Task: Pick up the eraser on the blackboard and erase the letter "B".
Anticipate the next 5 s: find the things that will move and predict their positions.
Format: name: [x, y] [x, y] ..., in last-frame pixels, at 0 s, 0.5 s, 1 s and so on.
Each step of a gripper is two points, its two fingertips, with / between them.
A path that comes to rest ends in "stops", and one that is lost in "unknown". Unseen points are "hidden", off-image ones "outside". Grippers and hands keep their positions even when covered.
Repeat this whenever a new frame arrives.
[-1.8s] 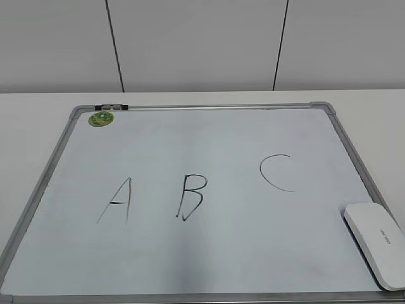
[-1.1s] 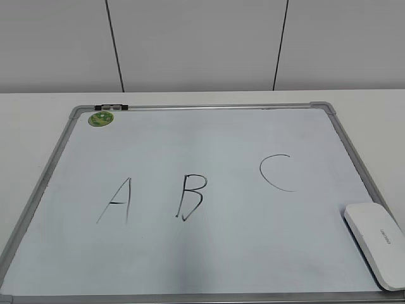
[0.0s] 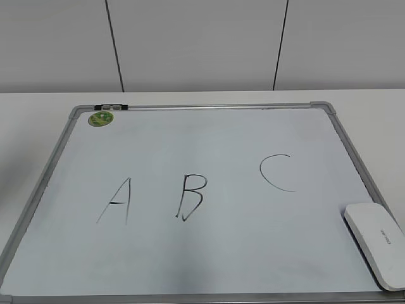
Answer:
left gripper: outside outside [35, 179]/[11, 180] [37, 186]/[14, 187] [39, 190]/[17, 192] [40, 188]/[23, 190] [44, 191]/[30, 193] [45, 191]/[31, 193] [45, 191]/[32, 193] [44, 191]/[33, 193] [42, 191]/[33, 193]

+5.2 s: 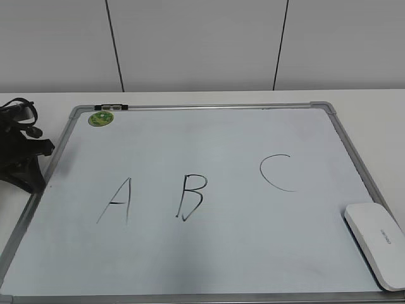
white eraser: [378, 246] [378, 246] [378, 246] [379, 246] [379, 246] [379, 246] [376, 236] [372, 219] [368, 202] [284, 159] [239, 167]
right gripper: outside outside outside outside outside [370, 245]/[404, 236] [364, 236]/[402, 226] [354, 222]/[398, 211] [344, 208]/[394, 196] [263, 164]/[307, 149] [221, 173]/[257, 155]

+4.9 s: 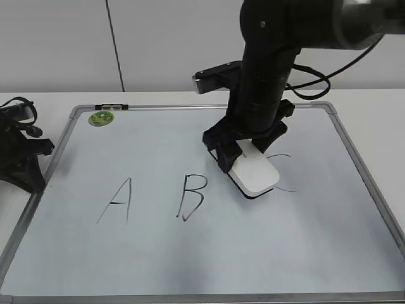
white eraser: [244, 165] [225, 171] [220, 180] [189, 203] [188, 204] [187, 205] [196, 198] [216, 182] [251, 164] [302, 144] [345, 133]
right gripper: [225, 172]/[261, 154] [208, 177]/[242, 159] [204, 187]/[235, 167] [170, 213]/[201, 185] [169, 214]/[201, 186] [169, 214]/[201, 187] [178, 207]/[210, 181] [199, 191]/[231, 169] [234, 172]/[268, 153] [283, 149]/[323, 135] [324, 136]/[369, 127]

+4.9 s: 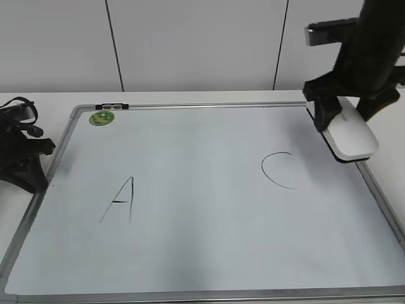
white eraser: [342, 128] [356, 149] [359, 166] [355, 172] stops
left gripper: [44, 191]/[34, 193] [44, 191]/[34, 193] [44, 191]/[34, 193] [44, 191]/[34, 193] [41, 179]/[25, 182] [39, 167]/[16, 170] outside outside outside outside outside
right gripper: [320, 132]/[365, 122] [336, 152]/[380, 146] [340, 166]/[382, 163] [336, 167]/[377, 164] [343, 143]/[386, 141] [351, 124]/[395, 122] outside outside outside outside outside

